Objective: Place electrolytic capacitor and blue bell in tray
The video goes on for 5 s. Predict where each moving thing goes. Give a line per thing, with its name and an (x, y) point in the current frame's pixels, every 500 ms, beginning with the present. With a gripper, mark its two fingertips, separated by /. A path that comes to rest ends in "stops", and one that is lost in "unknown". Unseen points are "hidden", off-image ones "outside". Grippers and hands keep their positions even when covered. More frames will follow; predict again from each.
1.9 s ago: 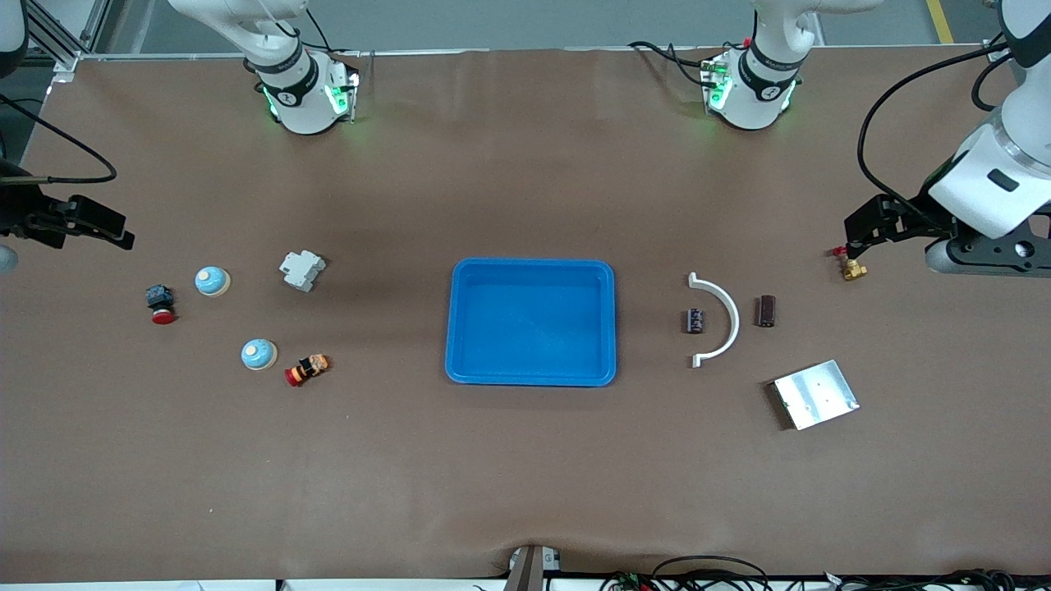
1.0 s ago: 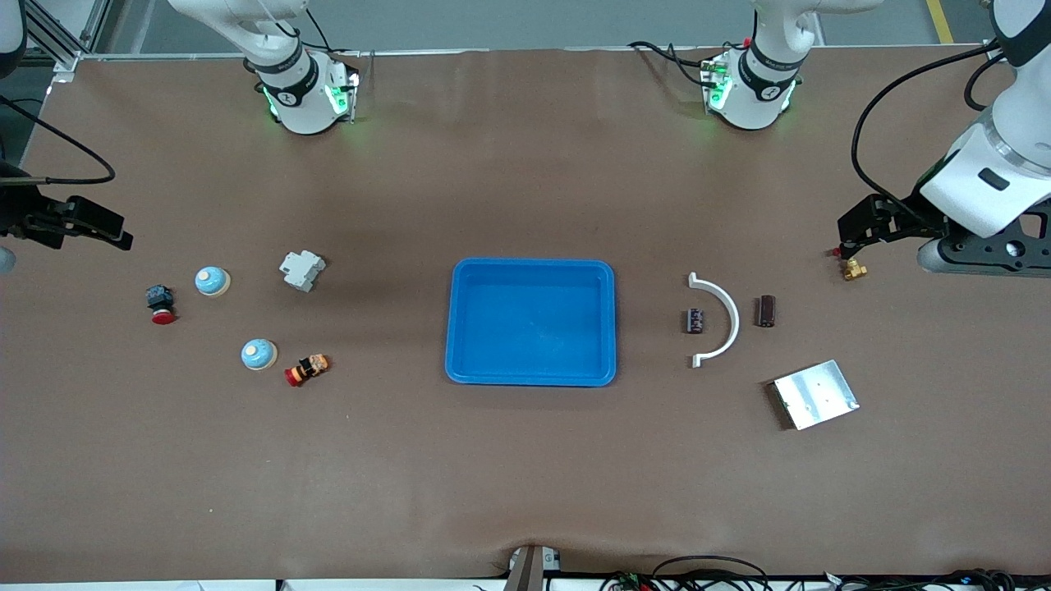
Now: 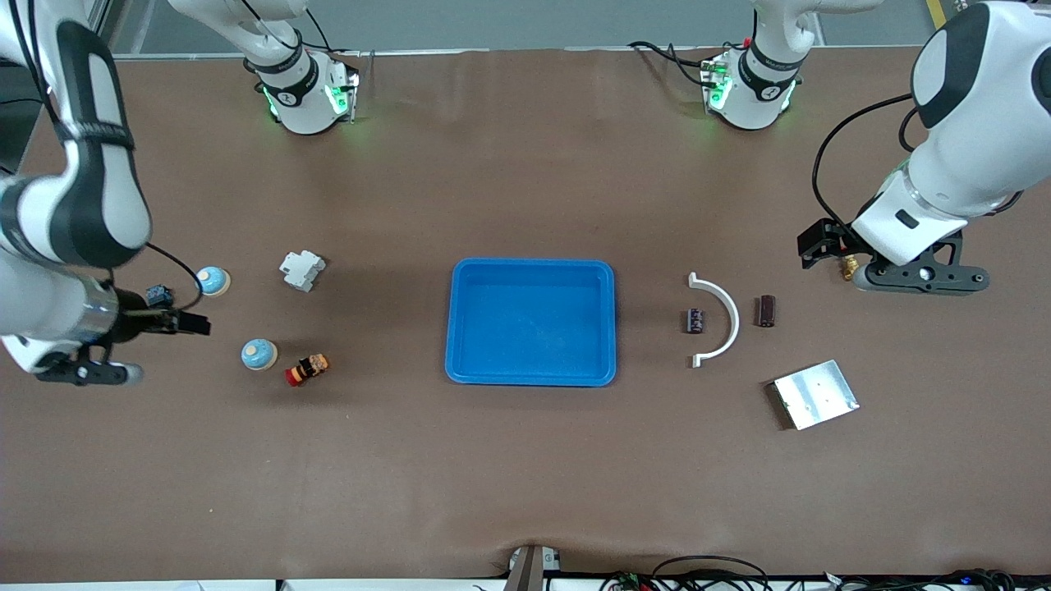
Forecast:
light blue bell: (258, 353) (258, 353) (258, 353) (258, 353) (258, 353) (258, 353) (262, 352) (276, 349) (368, 329) hidden hidden
dark brown electrolytic capacitor: (765, 310) (765, 310) (765, 310) (765, 310) (765, 310) (765, 310) (765, 310) (765, 310) (765, 310) (773, 312) (805, 308)
robot's left gripper: (806, 264)/(869, 268) (799, 275)/(857, 277) (796, 288)/(850, 290) (782, 298)/(832, 300) (773, 310)/(819, 314) (755, 315)/(797, 319) (749, 312)/(791, 316) (747, 312)/(788, 316) (753, 315)/(777, 317) (766, 318)/(779, 319) (807, 313)/(820, 309)
robot's right gripper: (157, 328)/(208, 330) (222, 348)/(266, 348) (236, 350)/(279, 345) (238, 354)/(280, 349) (235, 357)/(277, 350) (237, 359)/(278, 353) (245, 359)/(275, 354) (257, 354)/(286, 349) (340, 336)/(372, 333) (444, 300)/(475, 300) (472, 289)/(502, 291)

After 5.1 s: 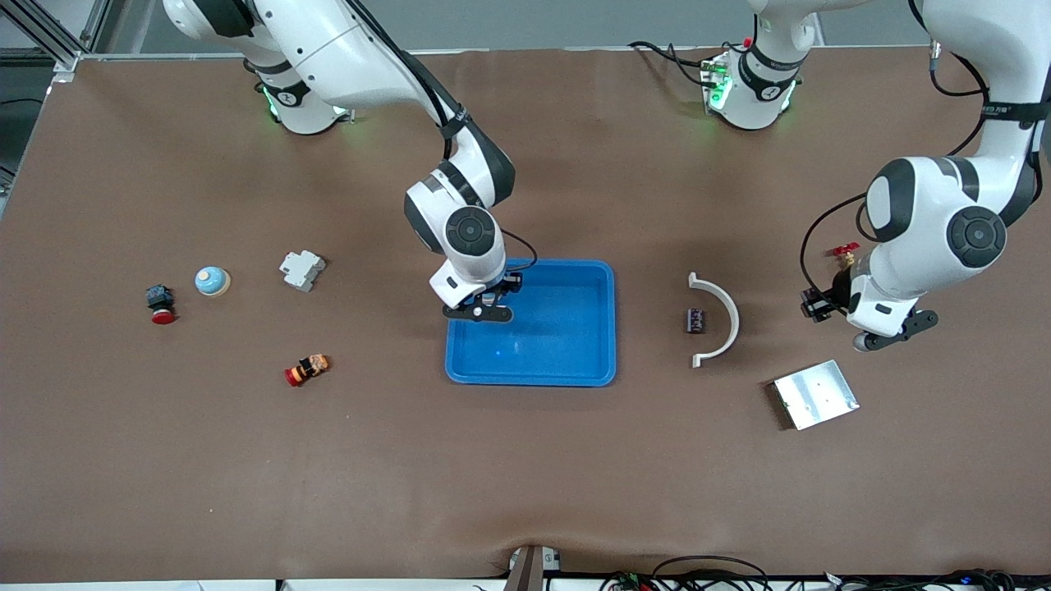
dark brown electrolytic capacitor: (813, 307) (738, 309) (669, 330) (625, 340) (594, 339) (581, 338) stops
robot's left gripper: (804, 312)/(817, 306) (731, 314)/(739, 302) (667, 333)/(669, 318) (621, 348)/(621, 333) (590, 340)/(589, 326) (581, 340)/(581, 327) (578, 344)/(578, 330) (576, 351)/(576, 329) (579, 363)/(579, 322) (591, 363)/(596, 320) (616, 367)/(635, 324)
robot's right gripper: (473, 289)/(502, 291) (464, 297)/(507, 301) (385, 322)/(429, 331) (266, 322)/(311, 328) (197, 300)/(243, 295) (189, 295)/(233, 287) (166, 289)/(208, 282) (174, 290)/(215, 283) (180, 288)/(220, 282) (186, 287)/(225, 281) (191, 287)/(229, 280)

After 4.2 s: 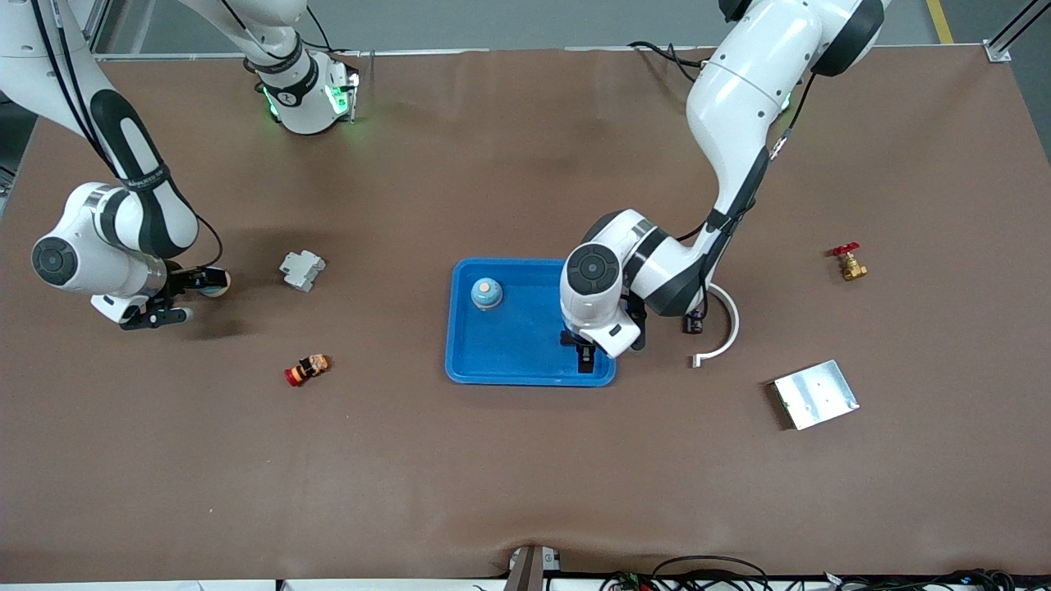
light blue bell: (212, 281) (214, 282) (216, 284) (218, 286) (319, 298) (422, 311) (469, 327) (478, 331) (486, 333) stops
robot's left gripper: (584, 361)/(584, 319) (606, 366)/(617, 322) (630, 365)/(656, 326) (649, 359)/(688, 331) (646, 349)/(691, 334) (644, 322)/(689, 318) (675, 320)/(719, 322) (680, 320)/(723, 322) (676, 317)/(719, 320) (675, 318)/(715, 320) (685, 323)/(700, 324)
robot's right gripper: (183, 288)/(222, 281) (189, 287)/(228, 280) (197, 285)/(226, 281) (208, 288)/(234, 283) (270, 309)/(301, 303) (400, 307)/(433, 305) (451, 331)/(481, 332) (470, 326)/(499, 329) (469, 332)/(498, 336) (464, 335)/(504, 342) (404, 342)/(448, 350)

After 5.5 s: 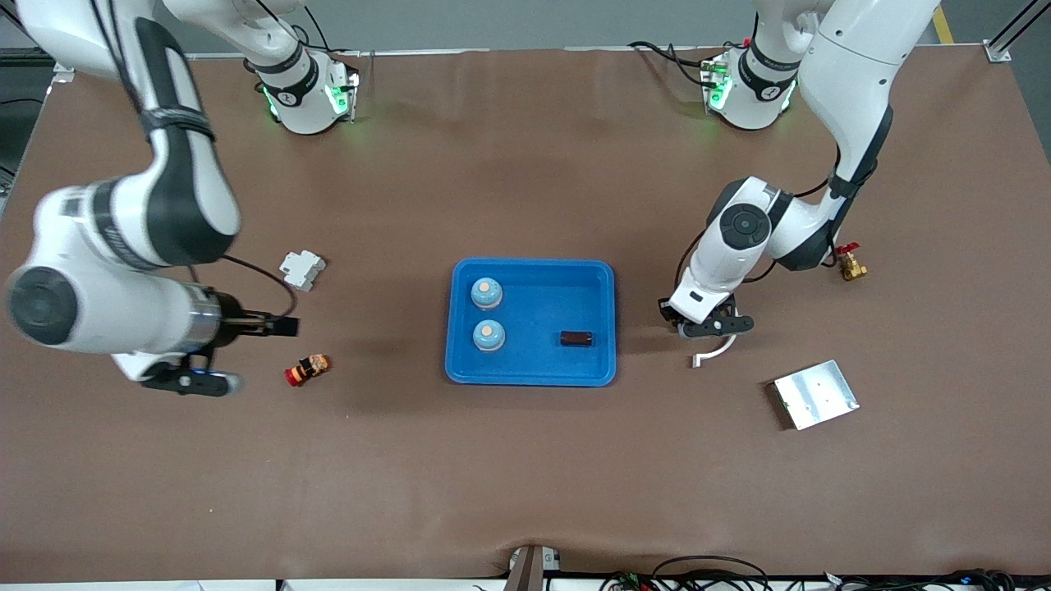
black electrolytic capacitor: hidden (652, 314) (616, 301) (590, 293) (582, 294) hidden hidden hidden hidden hidden hidden
robot's left gripper: (674, 322)/(689, 320) (655, 318)/(667, 310) (606, 303)/(615, 291) (591, 300)/(597, 286) (576, 293)/(580, 279) (584, 311)/(585, 296) (586, 310)/(587, 296) (581, 307)/(582, 292) (581, 306)/(582, 292) (583, 316)/(585, 290) (587, 327)/(588, 286)
robot's right gripper: (242, 321)/(293, 326) (154, 301)/(208, 306) (147, 285)/(203, 289) (147, 287)/(204, 290) (133, 281)/(191, 284) (115, 264)/(176, 265) (106, 243)/(172, 243) (96, 243)/(161, 244) (94, 245)/(160, 246) (81, 246)/(147, 248) (79, 245)/(145, 247)

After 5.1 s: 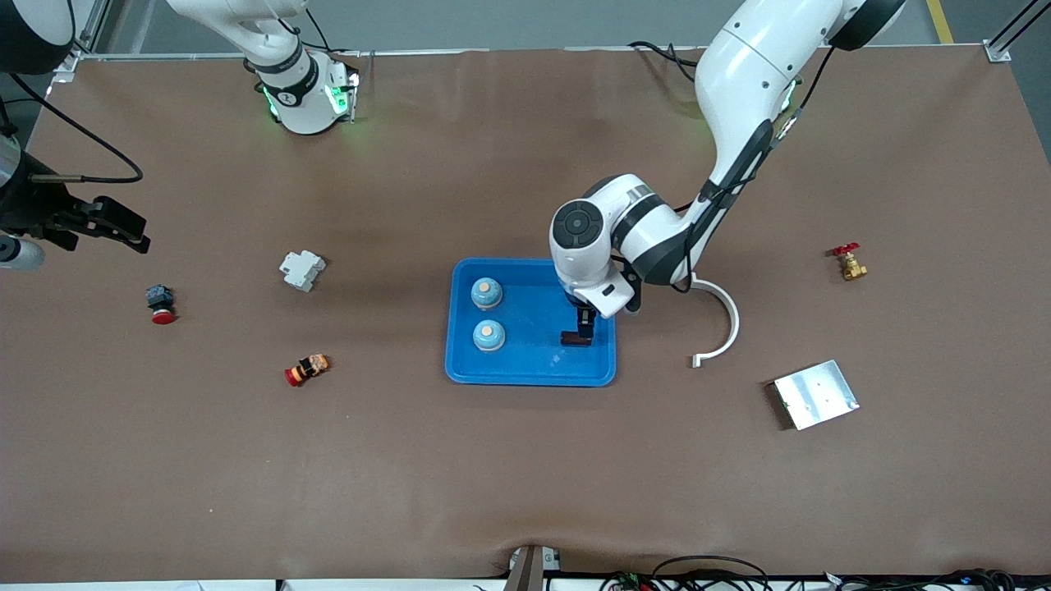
robot's left gripper: (587, 327)/(588, 286) (598, 334)/(609, 293) (629, 343)/(654, 303) (664, 346)/(711, 327) (736, 357)/(790, 351) (768, 360)/(825, 358) (796, 352)/(856, 352) (836, 314)/(900, 317) (862, 271)/(930, 277) (856, 248)/(922, 253) (863, 232)/(931, 237)

